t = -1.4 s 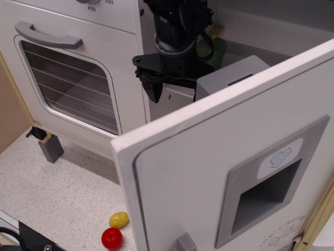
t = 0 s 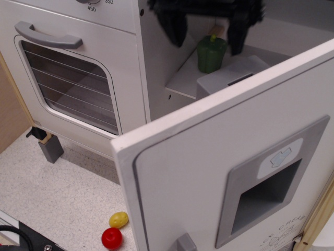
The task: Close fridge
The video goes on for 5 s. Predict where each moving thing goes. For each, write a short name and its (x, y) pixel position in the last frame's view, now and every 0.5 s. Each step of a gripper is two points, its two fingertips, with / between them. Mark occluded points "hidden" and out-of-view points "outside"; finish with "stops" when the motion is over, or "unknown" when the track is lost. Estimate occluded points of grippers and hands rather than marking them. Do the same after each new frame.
white toy fridge door: (235, 179) (235, 179) (235, 179) (235, 179) (235, 179) (221, 145) (222, 120) (222, 119) (222, 119) (226, 114) (233, 106)
black robot gripper: (178, 47)/(235, 54) (191, 45)/(252, 60) (199, 53)/(263, 76) (201, 73)/(264, 103) (200, 84)/(261, 120) (205, 44)/(266, 66) (201, 10)/(260, 28) (185, 20)/(250, 40) (180, 93)/(238, 119) (177, 121)/(228, 143) (174, 109)/(221, 118)

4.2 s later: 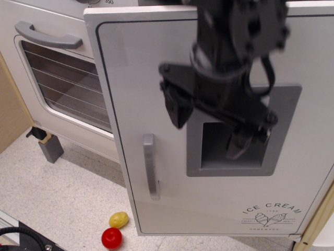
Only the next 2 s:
white toy fridge door: (222, 119) (229, 111) (235, 105) (239, 101) (241, 99)
black robot gripper: (179, 128)/(233, 158) (176, 116)/(225, 133) (173, 103)/(219, 110) (171, 87)/(216, 92) (170, 77)/(214, 81)

